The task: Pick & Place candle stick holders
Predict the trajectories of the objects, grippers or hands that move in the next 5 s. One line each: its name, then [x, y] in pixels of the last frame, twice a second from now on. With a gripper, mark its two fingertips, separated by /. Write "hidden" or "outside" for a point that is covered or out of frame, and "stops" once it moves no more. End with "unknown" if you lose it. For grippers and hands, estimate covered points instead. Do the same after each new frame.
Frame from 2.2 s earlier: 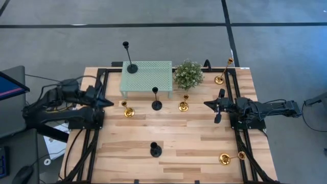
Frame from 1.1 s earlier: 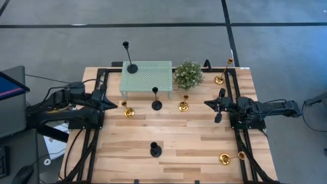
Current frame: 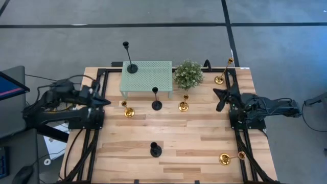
robot's right gripper: [213, 89]/[213, 89] [222, 82]/[222, 82] [221, 85]/[221, 85] [220, 83]/[227, 81] [220, 79]/[228, 78] [220, 76]/[229, 76] [220, 70]/[229, 71] [221, 69]/[227, 69] [221, 74]/[222, 74] [217, 73]/[224, 73] [219, 69]/[228, 70]

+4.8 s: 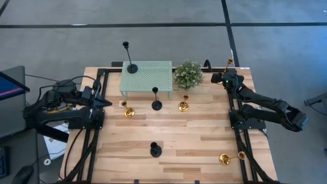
robot's right gripper: [219, 71]/[227, 72] [216, 68]/[224, 69] [207, 66]/[215, 65] [212, 65]/[220, 64] [214, 63]/[223, 64] [216, 63]/[220, 63] [216, 65]/[216, 65] [223, 70]/[223, 70] [223, 71]/[223, 71] [219, 71]/[226, 72] [221, 68]/[228, 70]

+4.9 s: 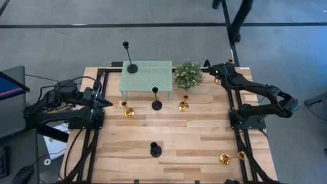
tall gold candlestick holder: [224, 72] [224, 72] [218, 71] [224, 72] [224, 72] [224, 72] [224, 72] [224, 72] [222, 71] [219, 69] [203, 58]
robot's right gripper: [221, 68]/[228, 70] [220, 67]/[225, 69] [212, 69]/[217, 70] [216, 62]/[221, 63] [217, 67]/[224, 68] [219, 64]/[224, 65] [221, 66]/[226, 66] [223, 66]/[227, 66] [224, 66]/[224, 66] [220, 64]/[220, 64] [203, 52]/[203, 52]

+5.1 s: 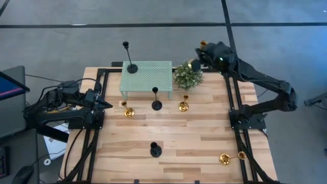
tall gold candlestick holder: [198, 55] [163, 52] [153, 54] [151, 53] [149, 55] stops
robot's right gripper: [195, 50]/[195, 50] [160, 47]/[160, 47] [148, 49]/[148, 49] [147, 49]/[147, 49] [145, 52]/[145, 52] [146, 52]/[146, 52] [146, 52]/[146, 52] [145, 53]/[145, 53] [145, 53]/[145, 53] [145, 52]/[146, 51] [144, 52]/[145, 50]

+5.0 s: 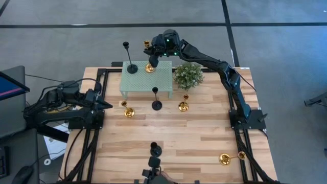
robot's left gripper: [113, 107]/[113, 107] [113, 107]/[113, 107] [113, 107]/[113, 107] [113, 106]/[113, 107] [123, 107]/[123, 107] [122, 116]/[122, 116] [129, 111]/[129, 111] [119, 107]/[119, 107] [126, 106]/[126, 106] [133, 101]/[133, 101] [134, 101]/[134, 101]
robot's right gripper: [144, 52]/[145, 50] [147, 59]/[150, 52] [167, 59]/[169, 54] [179, 75]/[179, 75] [189, 87]/[189, 87] [191, 94]/[191, 94] [190, 95]/[190, 95] [190, 94]/[190, 94] [187, 93]/[187, 93] [186, 93]/[186, 93] [185, 95]/[185, 95]

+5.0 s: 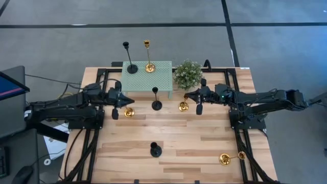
robot's left gripper: [134, 101]/[134, 101] [127, 102]/[127, 102] [127, 103]/[127, 103] [130, 104]/[130, 104] [132, 103]/[132, 103] stops
robot's right gripper: [185, 95]/[185, 95] [180, 100]/[180, 100] [175, 99]/[175, 99] [165, 100]/[165, 100] [164, 99]/[164, 99] [164, 100]/[164, 100] [164, 98]/[164, 98] [161, 100]/[162, 94] [151, 98]/[153, 93] [154, 95]/[154, 95] [159, 94]/[159, 93]

